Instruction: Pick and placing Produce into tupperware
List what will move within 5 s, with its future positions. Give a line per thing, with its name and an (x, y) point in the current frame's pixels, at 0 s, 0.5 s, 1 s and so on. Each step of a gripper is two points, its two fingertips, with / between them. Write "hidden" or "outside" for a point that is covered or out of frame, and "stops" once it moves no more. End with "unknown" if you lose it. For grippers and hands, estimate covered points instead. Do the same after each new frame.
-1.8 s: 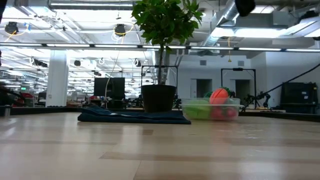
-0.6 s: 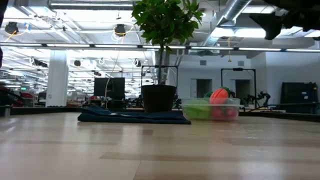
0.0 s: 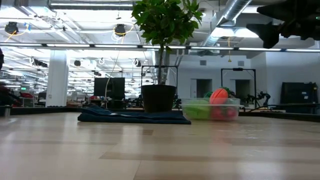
robot's left gripper: outside outside outside outside outside outside outside outside outside (86, 19)/(78, 8) (87, 31)/(76, 19)
robot's right gripper: (256, 11)/(246, 26) (253, 15)/(245, 29) (252, 15)/(245, 30) (252, 15)/(245, 30) (252, 16)/(245, 31) (251, 23)/(244, 37) (250, 24)/(244, 39) (251, 25)/(244, 39) (251, 25)/(244, 39) (250, 26)/(244, 39) (250, 30)/(244, 44)

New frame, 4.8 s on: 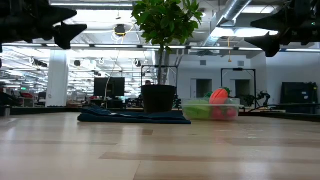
robot's left gripper: (87, 25)/(77, 13) (87, 40)/(76, 29) (87, 49)/(78, 40) (88, 56)/(79, 47) stops
robot's right gripper: (250, 26)/(244, 39) (250, 37)/(245, 50) (250, 39)/(245, 52) (251, 42)/(246, 54) (255, 29)/(246, 43) (256, 28)/(248, 43) (256, 29)/(246, 44) (260, 36)/(247, 50) (260, 37)/(247, 50) (265, 42)/(249, 52) (265, 43)/(249, 53)

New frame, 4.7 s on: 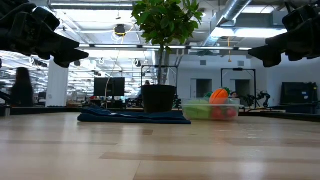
robot's right gripper: (265, 43)/(249, 53) (265, 43)/(249, 53) (265, 39)/(248, 49) (271, 35)/(252, 42) stops

